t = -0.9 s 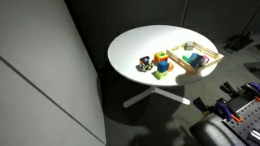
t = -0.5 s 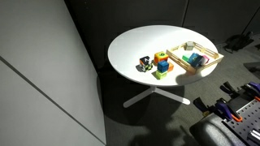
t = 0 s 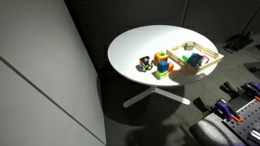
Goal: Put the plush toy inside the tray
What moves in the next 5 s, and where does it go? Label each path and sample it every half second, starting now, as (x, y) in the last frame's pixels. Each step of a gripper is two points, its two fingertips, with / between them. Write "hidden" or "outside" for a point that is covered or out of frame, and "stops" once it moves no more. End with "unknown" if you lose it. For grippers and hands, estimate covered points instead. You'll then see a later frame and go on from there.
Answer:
gripper: outside (242, 11)/(231, 15) (218, 22)/(208, 25) (200, 27)/(191, 31) (186, 32)/(178, 36) (178, 35)/(169, 39) (176, 36)/(168, 39) (176, 40)/(168, 44) (171, 45)/(164, 50) (167, 47)/(160, 53) (165, 50)/(158, 56)

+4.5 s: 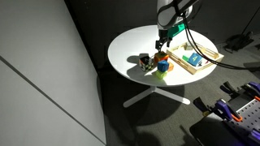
orange and yellow plush cube: (161, 58) (162, 58) (162, 57) (164, 55) (170, 50) (177, 46) (183, 47) (182, 49) (178, 50) stops
gripper: (168, 47)/(160, 52) (165, 50)/(158, 55) (165, 54)/(158, 59) (165, 52)/(161, 55) (171, 44)/(168, 46) (180, 42)/(177, 43) (186, 43)/(183, 45) (188, 44)/(182, 46) (190, 38)/(181, 41) (192, 36)/(183, 39) (199, 33)/(190, 36)

